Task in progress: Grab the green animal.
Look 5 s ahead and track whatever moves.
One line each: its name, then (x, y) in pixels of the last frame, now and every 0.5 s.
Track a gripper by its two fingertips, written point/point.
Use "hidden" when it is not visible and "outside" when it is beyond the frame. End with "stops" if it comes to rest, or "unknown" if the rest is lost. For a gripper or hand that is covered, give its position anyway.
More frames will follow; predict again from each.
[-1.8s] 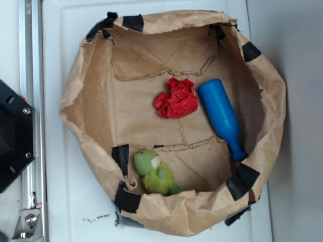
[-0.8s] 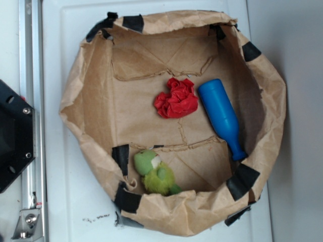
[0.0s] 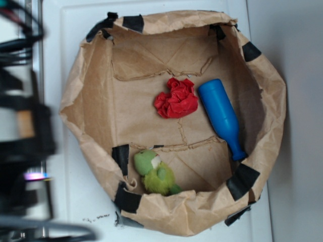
black robot gripper: outside (156, 111)/(167, 78) (149, 110)/(172, 88) (154, 112)/(176, 91) (158, 118)/(182, 99) (151, 162)/(175, 142) (142, 174)/(164, 154) (138, 172)/(159, 152) (135, 164)/(156, 143) (134, 140)/(156, 118) (167, 95)/(183, 71)

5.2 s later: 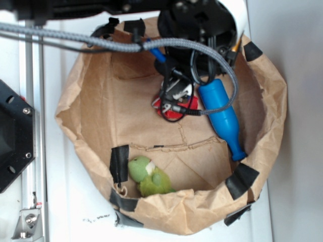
green plush animal: (151, 178) (151, 178) (153, 184) (153, 184) (153, 184) (153, 182) (155, 181) (158, 181) (158, 181) (174, 156) (190, 127)
red crumpled paper: (176, 99) hidden (176, 101) (176, 104) (177, 105) (176, 102) (177, 100) (177, 100) (177, 100) (177, 100) (176, 90)
black robot gripper: (183, 76)/(196, 50) (164, 132)/(182, 108) (142, 176)/(163, 154) (141, 172)/(162, 149) (142, 165)/(164, 143) (141, 172)/(162, 151) (141, 174)/(157, 156) (141, 174)/(152, 161) (142, 172)/(151, 162) (159, 145)/(167, 134) (169, 65)/(180, 41)

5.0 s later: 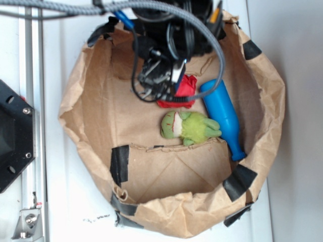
black robot gripper: (169, 65)/(180, 41) (162, 69)/(177, 41) (160, 88)/(175, 59) (155, 123)/(169, 93) (132, 150)/(145, 120) (111, 145)/(120, 113) (110, 144)/(118, 112) (112, 135)/(121, 104) (126, 124)/(136, 93) (149, 129)/(158, 98) (163, 134)/(173, 103)

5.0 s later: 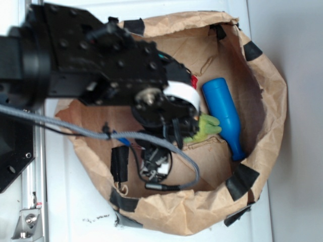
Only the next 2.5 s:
green plush animal: (190, 125) (190, 124) (192, 121) (194, 119) (194, 117) (193, 116)
red crumpled paper: (176, 90) hidden hidden hidden (175, 83) (174, 82)
blue plastic bottle: (224, 115) (224, 115) (228, 114) (231, 113) stops
black robot gripper: (163, 134)/(173, 103) (173, 136)/(185, 106) (180, 133)/(193, 105) (184, 129)/(197, 105) (187, 125)/(195, 108) (185, 123)/(195, 107)

